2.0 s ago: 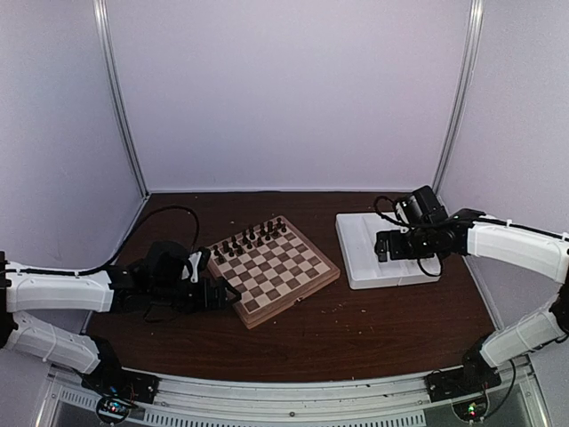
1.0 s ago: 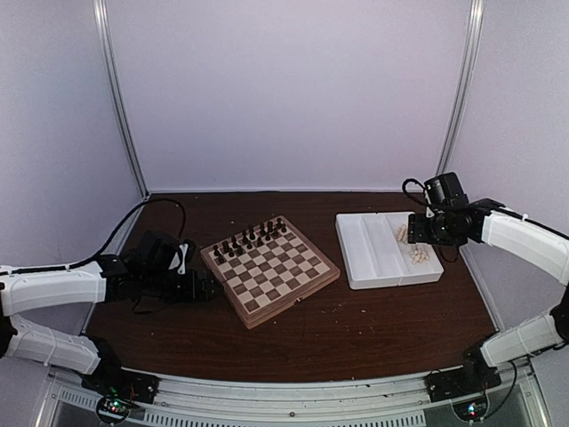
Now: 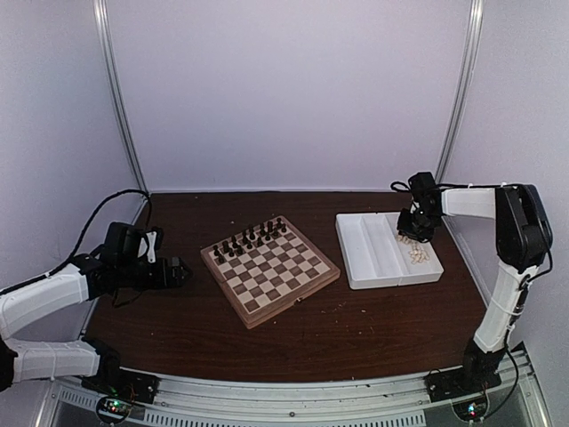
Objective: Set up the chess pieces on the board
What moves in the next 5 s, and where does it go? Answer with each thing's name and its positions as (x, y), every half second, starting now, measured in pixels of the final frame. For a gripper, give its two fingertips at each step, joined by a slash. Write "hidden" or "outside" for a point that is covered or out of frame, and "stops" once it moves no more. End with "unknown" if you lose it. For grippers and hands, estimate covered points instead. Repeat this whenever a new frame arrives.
robot's left gripper: (164, 276)/(192, 273) (167, 275)/(194, 272) (167, 275)/(194, 273) (168, 275)/(195, 273) (168, 275)/(194, 272) (168, 275)/(194, 272) (169, 276)/(195, 273) (170, 276)/(196, 273) (172, 278)/(198, 275) (174, 273)/(200, 270) (176, 268)/(201, 263)
robot's right gripper: (401, 232)/(410, 236) (404, 237)/(412, 240) (407, 240)/(411, 241) (411, 237)/(414, 238) (410, 233)/(416, 235) (405, 242)/(411, 244) (407, 240)/(416, 243) (401, 236)/(412, 237) (405, 225)/(414, 223) (406, 237)/(413, 233) (407, 236)/(414, 232)

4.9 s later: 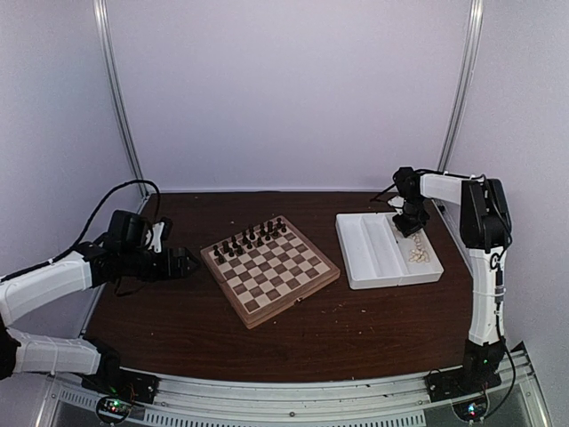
robot's left gripper: (175, 269)/(201, 265) (175, 264)/(201, 259) (176, 260)/(202, 254) (176, 258)/(202, 251) (176, 258)/(201, 251) (191, 260)/(214, 255) (205, 262)/(227, 258) (205, 262)/(226, 259) (204, 263)/(226, 260) stops
robot's right gripper: (407, 236)/(414, 232) (408, 238)/(415, 232) (409, 239)/(414, 235) (410, 240)/(412, 238) (409, 229)/(412, 228) (395, 217)/(398, 216) (311, 239)/(314, 237) (269, 262)/(272, 260) (264, 279)/(266, 277) (262, 284)/(272, 277) (260, 274)/(276, 263)

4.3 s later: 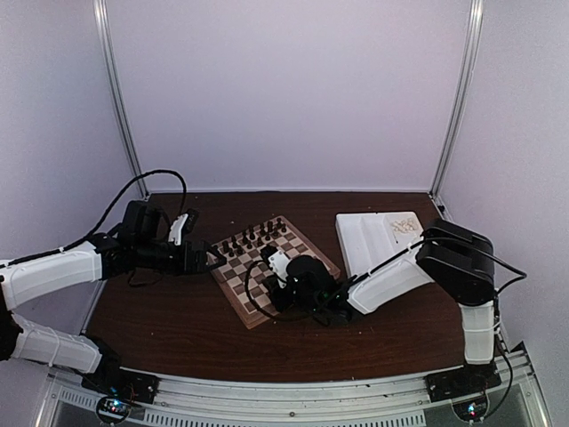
robot's left gripper: (204, 264)/(226, 261) (204, 265)/(226, 262) (213, 275)/(237, 279) (207, 269)/(234, 275) (204, 270)/(232, 277) (204, 270)/(231, 277) stops
robot's right gripper: (264, 283)/(268, 280) (261, 283)/(274, 274) (264, 265)/(282, 254) (270, 277)/(287, 268) (265, 283)/(278, 275) (267, 286)/(277, 280) (269, 285)/(276, 281) (266, 281)/(273, 276) (268, 280)/(273, 278) (287, 271)/(290, 269) (320, 248)/(323, 247)

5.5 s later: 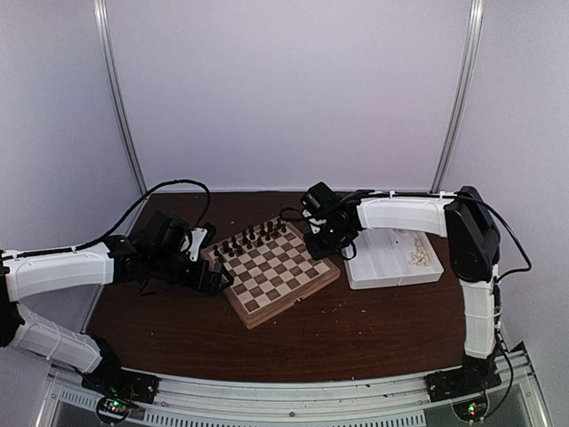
robot's left gripper: (205, 274)/(233, 282) (205, 274)/(233, 282) (205, 274)/(233, 282) (205, 274)/(233, 282) (207, 277)/(234, 284) (214, 281)/(241, 288) (215, 279)/(241, 285) (214, 277)/(241, 284) (214, 277)/(240, 284) (214, 277)/(240, 284) (218, 275)/(243, 281)
robot's right gripper: (316, 253)/(320, 252) (312, 257)/(317, 255) (309, 257)/(323, 252) (369, 215)/(380, 212) (414, 243)/(421, 242) (409, 257)/(415, 259) (408, 258)/(417, 262) (411, 260)/(415, 262) (413, 248)/(416, 249) (385, 234)/(387, 235) (328, 253)/(330, 253)

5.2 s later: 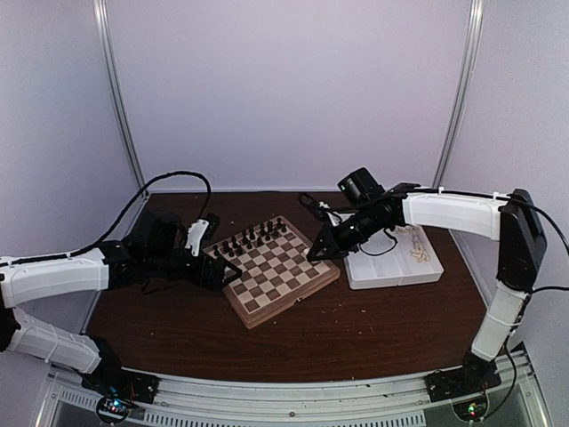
robot's left gripper: (217, 263)/(241, 274) (209, 256)/(234, 272) (207, 254)/(232, 271) (206, 256)/(232, 272) (207, 261)/(233, 277) (215, 259)/(243, 268) (250, 267)/(281, 270) (267, 273)/(288, 273) (276, 276)/(294, 274) (277, 276)/(292, 275) (275, 272)/(287, 270)
robot's right gripper: (308, 259)/(311, 259) (286, 274)/(289, 273) (285, 278)/(290, 276) (281, 276)/(289, 272) (278, 273)/(288, 270) (296, 255)/(307, 252) (338, 233)/(349, 232) (363, 227)/(375, 226) (369, 230)/(381, 229) stops

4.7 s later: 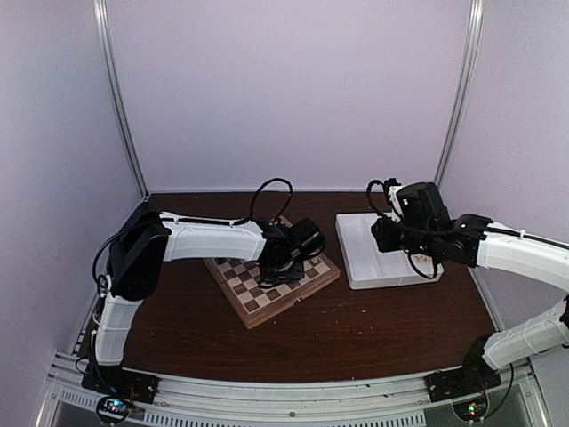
robot's left gripper: (275, 273)/(290, 272) (276, 271)/(285, 271) (275, 273)/(289, 271) (278, 274)/(287, 273) (279, 274)/(285, 272) (270, 249)/(275, 246) (274, 257)/(279, 253) (278, 258)/(282, 254) (278, 257)/(283, 253) (251, 254)/(268, 239) (218, 243)/(241, 242)
robot's right gripper: (373, 229)/(385, 228) (373, 229)/(385, 227) (370, 232)/(382, 231) (368, 231)/(380, 230) (361, 238)/(372, 236) (326, 254)/(335, 255) (289, 265)/(297, 266) (278, 261)/(286, 262) (281, 260)/(283, 260) (286, 265)/(288, 265) (282, 256)/(285, 255)

